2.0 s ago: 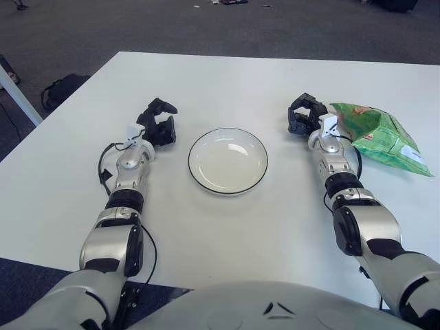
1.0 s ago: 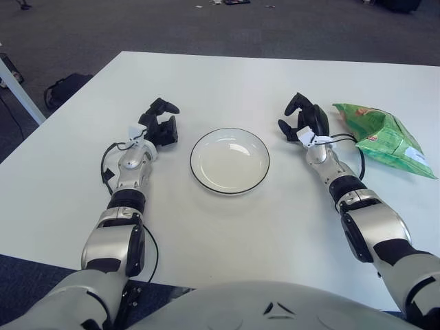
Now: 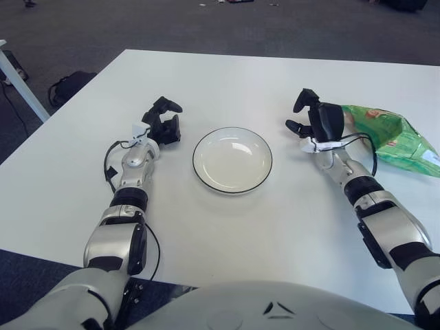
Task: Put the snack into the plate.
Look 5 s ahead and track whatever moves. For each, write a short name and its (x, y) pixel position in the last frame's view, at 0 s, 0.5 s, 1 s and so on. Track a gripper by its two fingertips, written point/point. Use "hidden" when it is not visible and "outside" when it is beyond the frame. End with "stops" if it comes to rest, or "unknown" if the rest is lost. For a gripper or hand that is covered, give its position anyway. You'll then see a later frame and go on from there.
green chip bag: (393, 139) (398, 140) (399, 141) (399, 141) (399, 141) (398, 141) (398, 141) (397, 141) (394, 142) (391, 144) (386, 145)
right gripper: (287, 122)/(295, 111) (298, 121)/(309, 106) (311, 105)/(326, 84) (323, 101)/(333, 65) (352, 98)/(360, 51) (386, 101)/(391, 52) (394, 114)/(398, 68) (399, 127)/(401, 84) (388, 136)/(385, 99) (379, 144)/(374, 111) (372, 147)/(366, 115)

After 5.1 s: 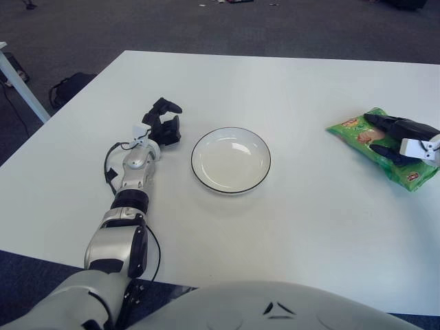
green chip bag: (385, 145) (370, 142) (353, 138) (334, 136) (331, 135) (329, 131) (329, 131) (331, 130) (335, 129) (338, 129) (337, 125)
right gripper: (370, 146)/(364, 115) (353, 143)/(344, 115) (338, 142)/(324, 115) (323, 146)/(303, 115) (320, 146)/(300, 114) (318, 140)/(305, 99) (323, 135)/(313, 87) (332, 135)/(323, 89) (336, 142)/(326, 103) (338, 143)/(328, 108) (335, 135)/(330, 105)

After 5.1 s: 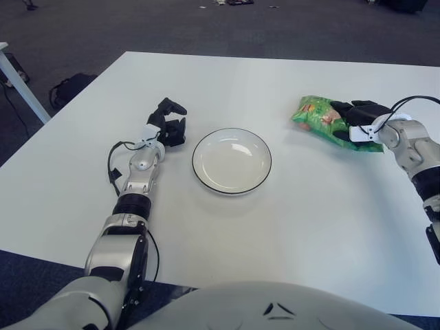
green chip bag: (337, 124) (338, 120) (340, 117) (329, 110) (308, 97) (269, 94) (245, 115) (235, 138) (237, 152) (234, 154) (234, 154)
left gripper: (184, 118)/(186, 113) (186, 117)/(188, 112) (187, 117)/(188, 112) (188, 117)/(190, 112) (189, 117)/(190, 112) (190, 117)/(191, 112) (190, 117)/(191, 111) (191, 117)/(191, 112) stops
right gripper: (333, 133)/(331, 104) (332, 133)/(337, 105) (336, 133)/(340, 105) (327, 124)/(330, 96) (306, 112)/(307, 79) (274, 111)/(267, 75) (253, 127)/(240, 97) (245, 147)/(227, 121) (251, 165)/(224, 139) (253, 179)/(208, 142) (263, 175)/(211, 135)

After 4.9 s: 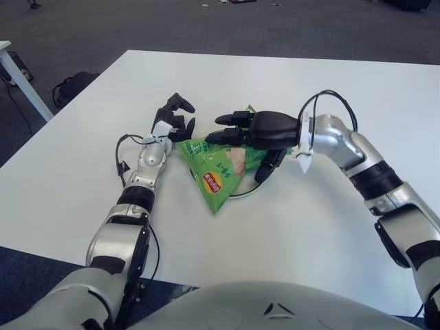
right gripper: (258, 181)/(206, 140) (286, 151)/(231, 116) (314, 121)/(256, 92) (324, 110)/(275, 87) (313, 122)/(288, 105) (316, 118)/(310, 110) (318, 110)/(322, 105) (311, 114)/(316, 108) (305, 118)/(309, 111) stops

